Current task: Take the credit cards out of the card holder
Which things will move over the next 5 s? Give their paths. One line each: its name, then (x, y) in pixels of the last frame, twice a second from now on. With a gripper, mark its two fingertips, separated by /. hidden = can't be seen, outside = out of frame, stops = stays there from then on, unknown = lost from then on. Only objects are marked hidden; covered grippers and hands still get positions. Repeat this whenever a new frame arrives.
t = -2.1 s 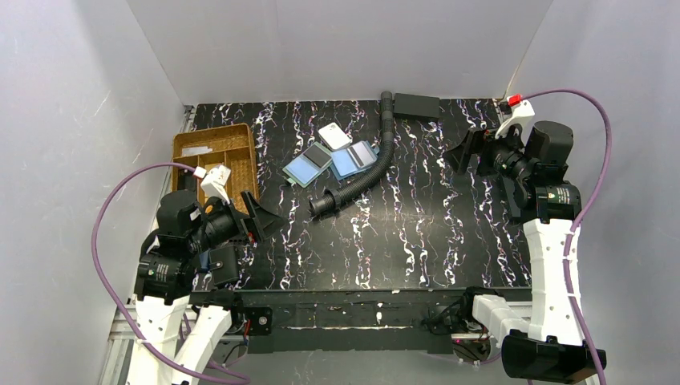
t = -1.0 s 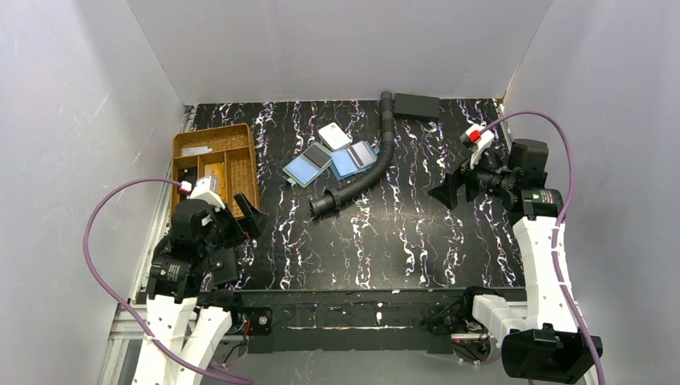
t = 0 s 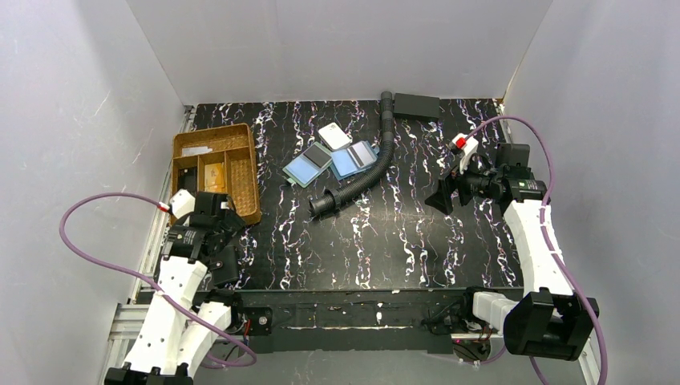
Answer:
black card holder: (223, 265) (223, 265) (223, 265) (223, 265) (223, 265) (223, 265) (223, 265) (223, 265) (224, 264) (273, 252) (319, 246)
left gripper: (226, 205)/(245, 227) (227, 233)/(240, 246) (227, 236)/(242, 249) (233, 232)/(252, 241) (236, 236)/(257, 243) (235, 238)/(257, 244) (234, 238)/(255, 245) (229, 246)/(250, 252) (228, 246)/(250, 251) (270, 246)/(293, 249) (314, 245)/(338, 247)
right gripper: (425, 202)/(447, 215) (425, 202)/(447, 215) (418, 208)/(443, 219) (412, 220)/(438, 232) (406, 226)/(433, 236) (404, 228)/(432, 237) (405, 229)/(431, 236) (405, 229)/(431, 236) (405, 229)/(431, 236) (406, 229)/(432, 236) (413, 228)/(439, 237)

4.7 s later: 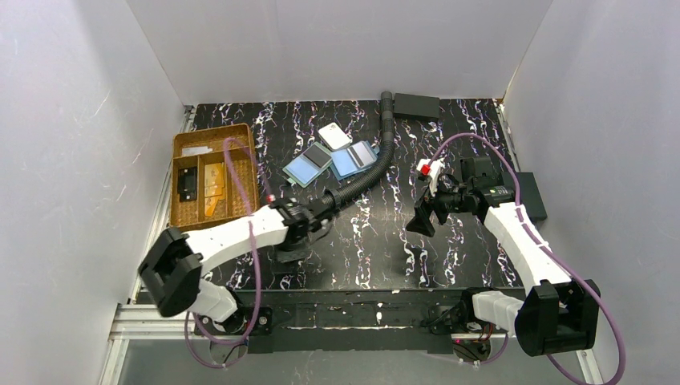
black card holder: (290, 248) (333, 246) (359, 245) stops
left gripper: (285, 247)/(308, 248) (329, 245)/(353, 247) (362, 228)/(375, 252) (330, 231)/(349, 264) (318, 234)/(337, 266) (342, 231)/(352, 256) (354, 239)/(366, 246) (353, 241)/(367, 246) (349, 244)/(364, 247) stops
right gripper: (406, 229)/(432, 236) (416, 227)/(442, 237) (425, 227)/(451, 239) (431, 229)/(456, 242) (419, 230)/(445, 239) (392, 228)/(416, 233) (376, 228)/(394, 232) (374, 233)/(389, 238) (373, 237)/(387, 242) stops

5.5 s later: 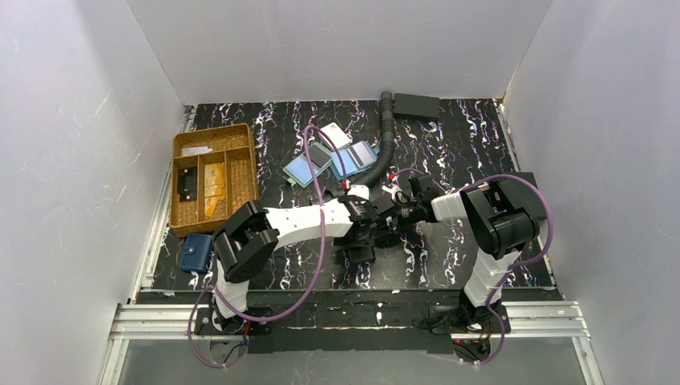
black card holder: (359, 245) (359, 245) (358, 245) (358, 247) (359, 246) (360, 245) (367, 243) (377, 238) stops
left gripper: (346, 245)/(360, 247) (347, 242)/(359, 243) (347, 242)/(357, 243) (346, 245)/(355, 246) (342, 244)/(349, 247) (341, 238)/(345, 244) (357, 226)/(360, 231) (372, 221)/(375, 226) (371, 222)/(373, 227) stops
right gripper: (373, 238)/(387, 244) (372, 239)/(386, 244) (371, 240)/(385, 245) (370, 241)/(384, 247) (372, 239)/(385, 245) (378, 233)/(394, 238) (391, 224)/(417, 223) (401, 218)/(427, 218) (400, 219)/(425, 219) stops

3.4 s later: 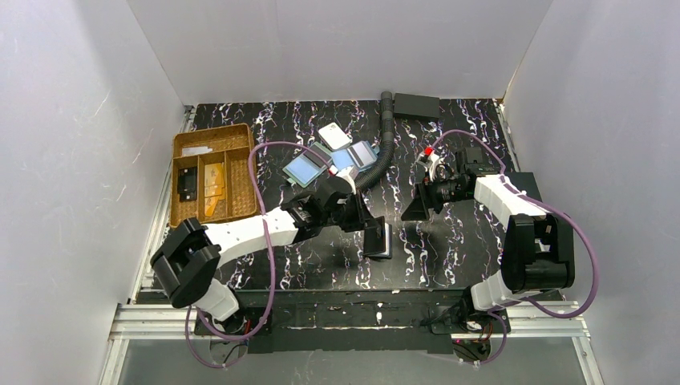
left gripper: (372, 221)/(375, 225) (371, 222)/(373, 227) (370, 223)/(372, 229) (369, 224)/(370, 230) (368, 225)/(368, 232) (366, 226)/(366, 233) (365, 227)/(365, 235) (364, 228)/(363, 237) (363, 229)/(361, 238) stops
right gripper: (402, 218)/(427, 218) (400, 219)/(425, 219) (399, 219)/(424, 220) (397, 220)/(422, 221) (396, 220)/(420, 221) (394, 221)/(418, 222) (393, 221)/(416, 223) (391, 222)/(415, 224) (390, 223)/(413, 225) stops

